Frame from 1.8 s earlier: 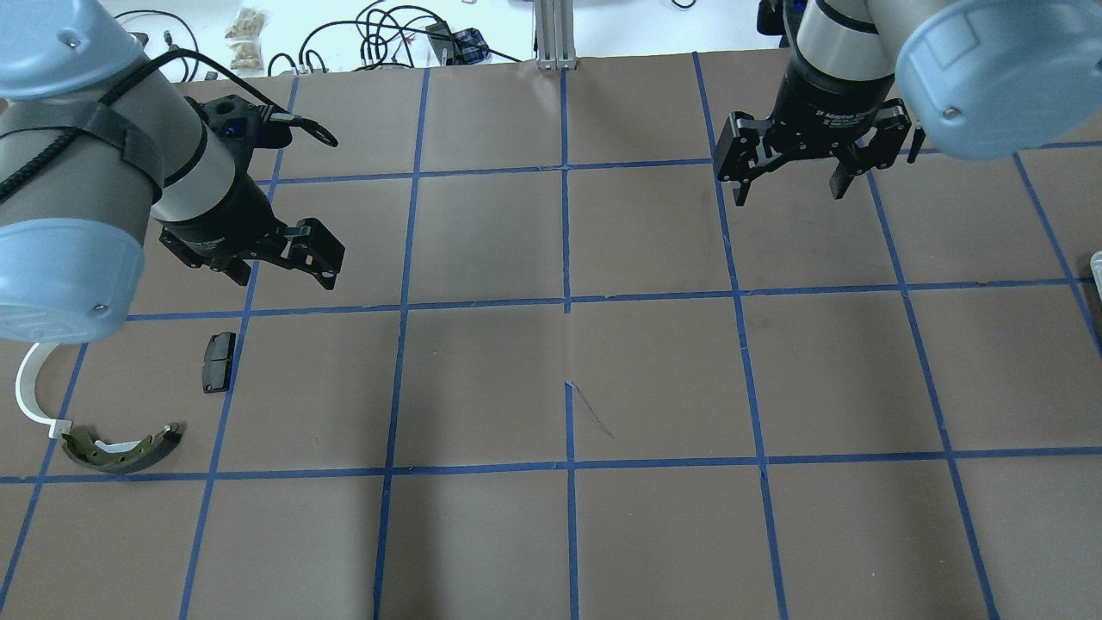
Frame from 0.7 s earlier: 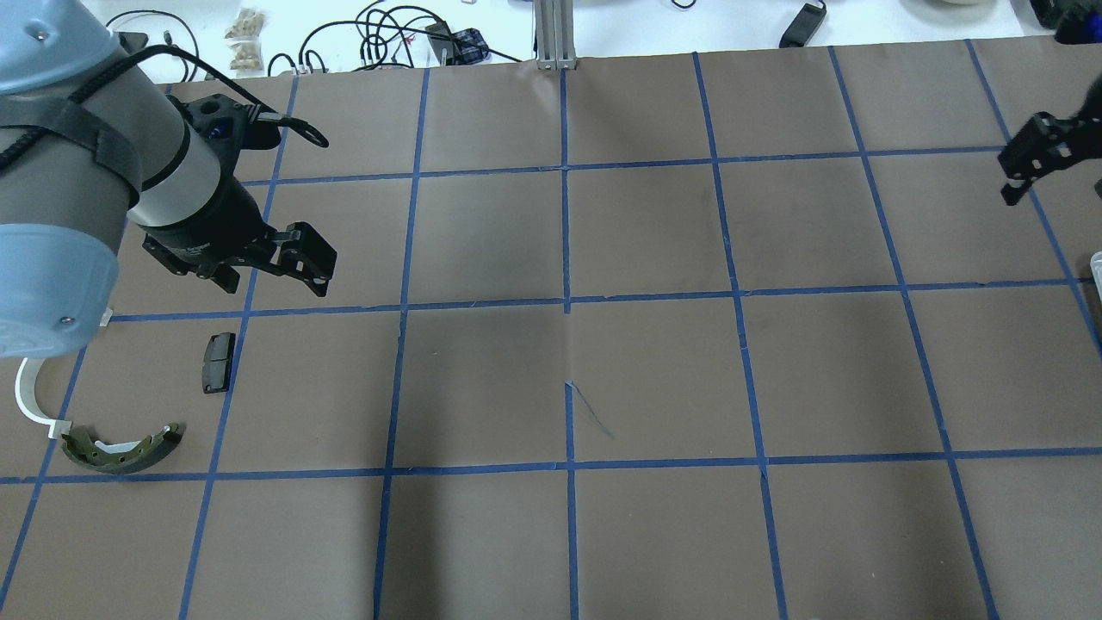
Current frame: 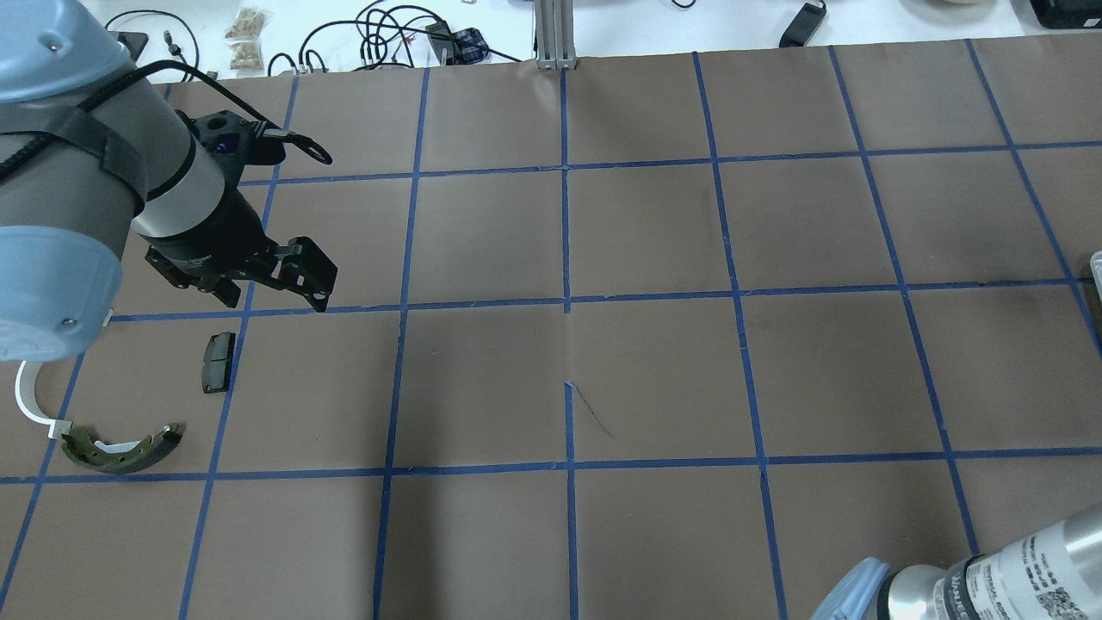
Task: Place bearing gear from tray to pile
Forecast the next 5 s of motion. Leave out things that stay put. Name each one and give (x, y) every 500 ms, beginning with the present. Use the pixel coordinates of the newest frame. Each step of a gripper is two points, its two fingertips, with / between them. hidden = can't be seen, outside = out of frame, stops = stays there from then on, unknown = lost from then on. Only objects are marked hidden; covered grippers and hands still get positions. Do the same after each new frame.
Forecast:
small black bearing gear: hidden hidden hidden hidden hidden hidden hidden hidden (847, 220) (692, 262) (593, 307)
robot's right gripper: outside outside outside outside outside outside outside outside (899, 220)/(915, 214) (685, 250)/(702, 245) (560, 328)/(577, 326)

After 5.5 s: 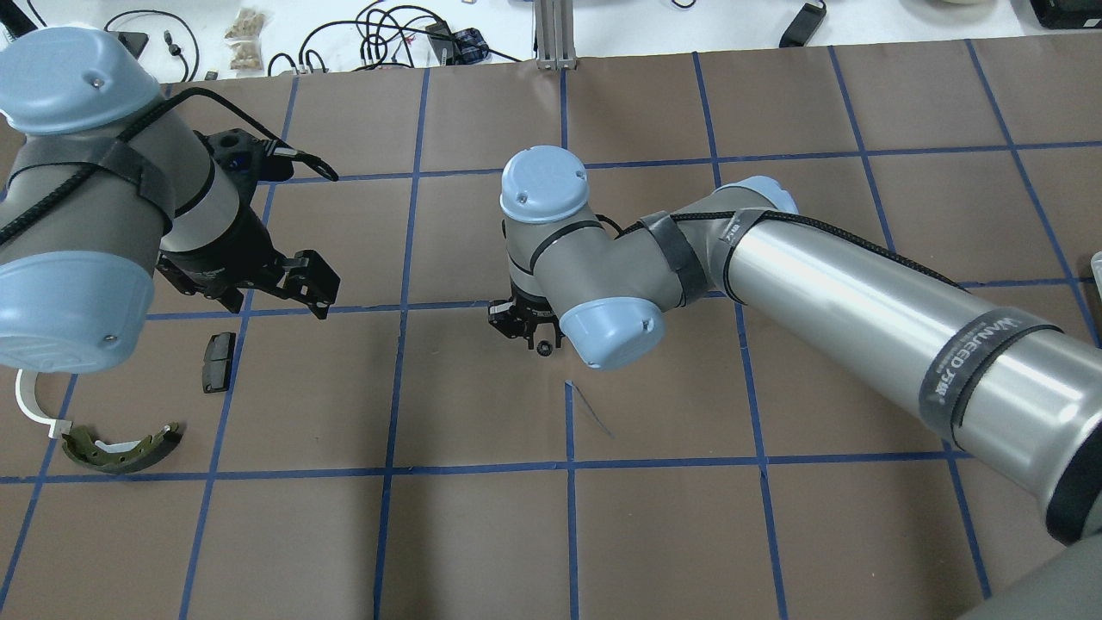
small black bearing gear: (544, 348) (539, 353) (534, 358) (534, 358) (534, 358) (534, 358) (534, 358) (533, 356) (492, 333) (387, 305) (258, 316)
robot's left gripper: (245, 307)/(324, 312) (257, 311)/(334, 314) (327, 329)/(401, 331) (404, 333)/(472, 336) (462, 336)/(524, 341) (482, 342)/(539, 348) (494, 341)/(548, 348) (515, 351)/(539, 356) (499, 337)/(515, 340) (375, 297)/(391, 301) (240, 312)/(256, 315)
robot's right gripper: (536, 338)/(558, 337) (552, 290)/(614, 278) (684, 253)/(743, 228) (877, 249)/(918, 211) (1051, 288)/(1067, 238) outside outside outside outside outside outside

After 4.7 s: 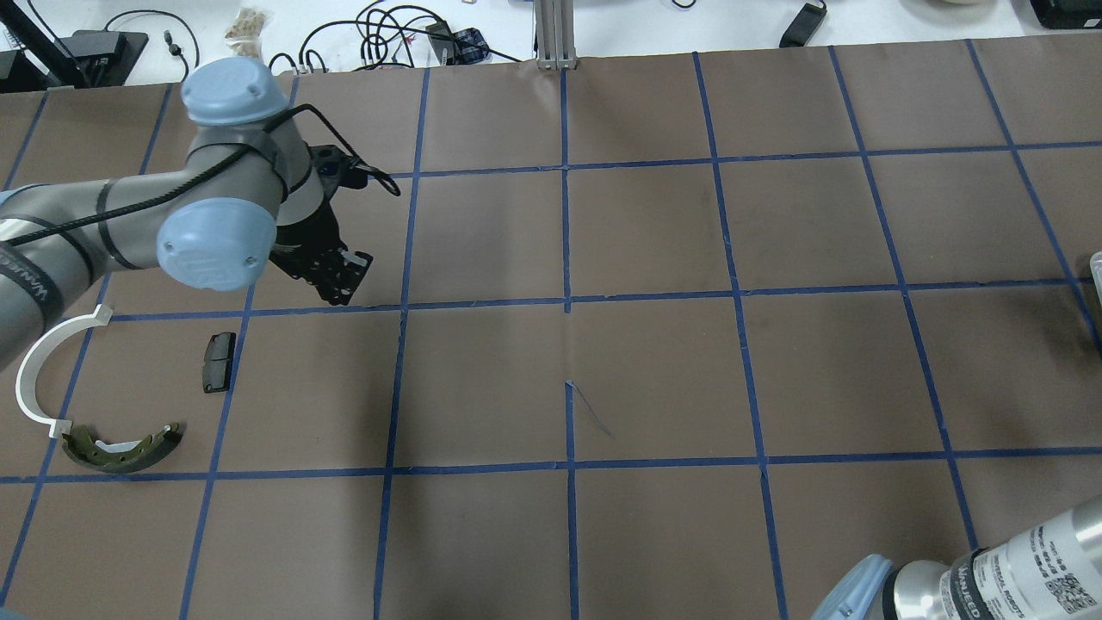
small black bearing gear: (341, 298) (219, 325) (154, 358) (145, 366) (148, 371) (151, 378) (152, 379) (152, 379) (152, 379) (152, 379) hidden
small black bearing gear: hidden hidden hidden (1016, 293) (860, 304) (641, 319) hidden (534, 358) stops
robot's left gripper: (330, 296)/(346, 300) (207, 323)/(223, 325) (137, 363)/(152, 364) (141, 369)/(155, 370) (141, 373)/(165, 375) (123, 350)/(175, 356) (137, 318)/(194, 325) (173, 307)/(236, 313) (282, 308)/(348, 306) (390, 313)/(455, 308) (456, 330)/(518, 327)
robot's right gripper: outside outside outside (983, 287)/(988, 275) (771, 278)/(782, 268) (596, 327)/(611, 320) (517, 365)/(533, 360) (526, 326)/(581, 316) (614, 245)/(684, 233) (662, 208)/(743, 194) (708, 190)/(792, 170)

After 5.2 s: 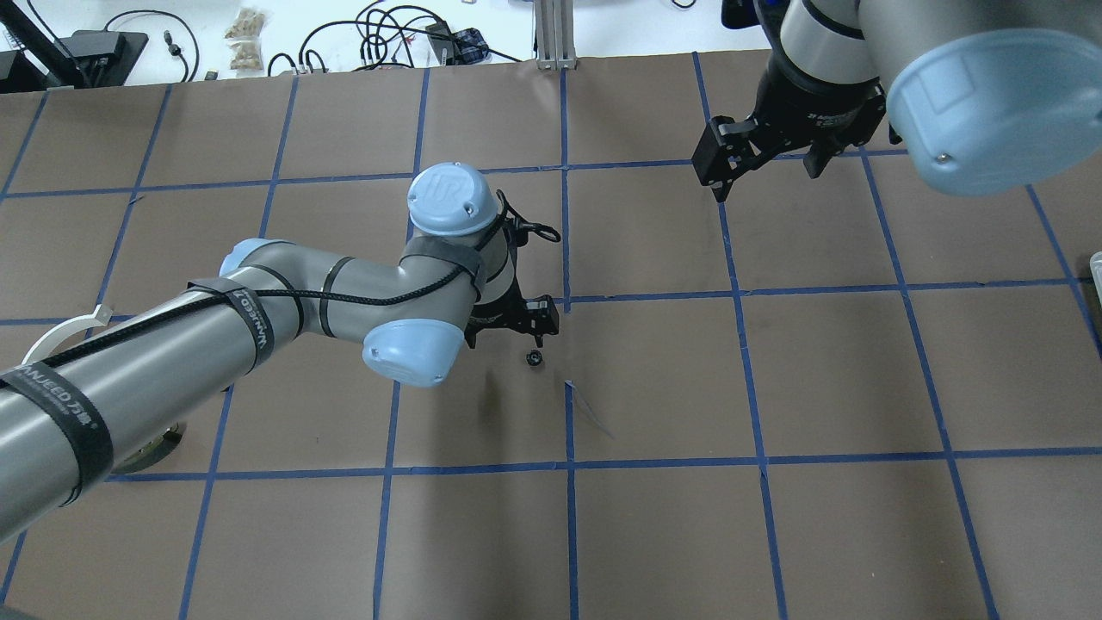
small black bearing gear: (534, 358) (534, 358) (534, 358) (493, 331) (399, 304) (222, 324) (141, 358) (125, 374) (124, 381) (130, 387) (131, 387)
robot's left gripper: (476, 342)/(537, 340) (498, 355)/(556, 355) (513, 359)/(543, 360) (492, 328)/(512, 328) (343, 300)/(363, 300) (209, 323)/(228, 325) (124, 364)/(141, 366) (112, 381)/(128, 383) (119, 383)/(135, 385) (118, 384)/(137, 386) (97, 372)/(139, 378)
robot's right gripper: (721, 192)/(807, 171) (742, 196)/(832, 179) (764, 195)/(860, 185) (763, 197)/(858, 189) (761, 205)/(855, 198) stops

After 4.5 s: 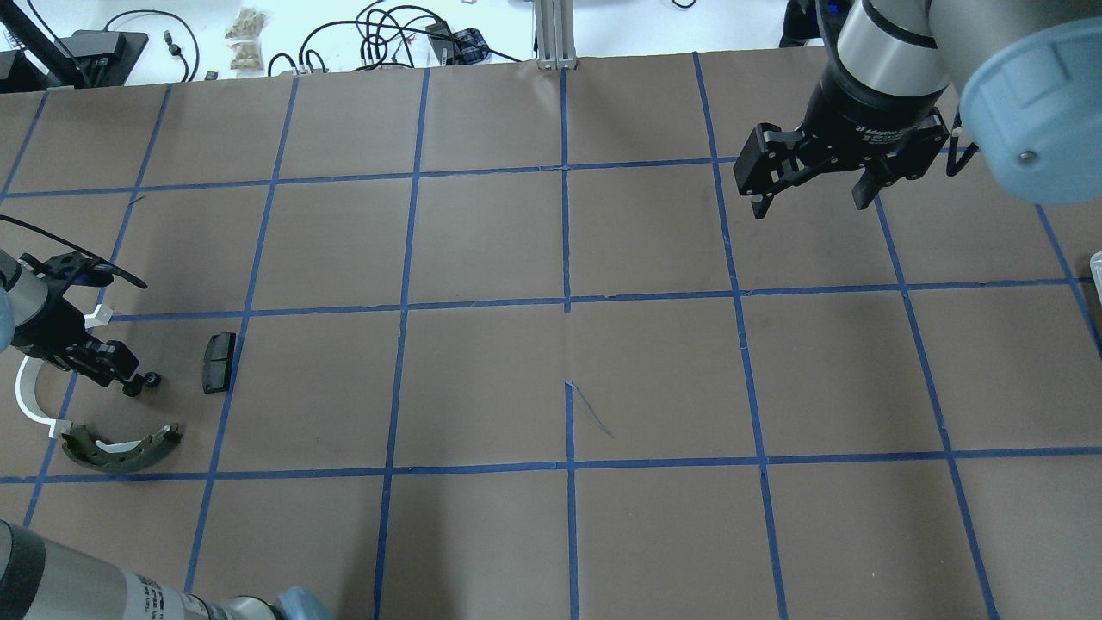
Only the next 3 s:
robot's left gripper: (117, 383)/(137, 386) (96, 371)/(139, 376) (119, 308)/(175, 310) (179, 266)/(247, 270) (285, 262)/(361, 269) (289, 275)/(371, 284) (280, 282)/(362, 292)

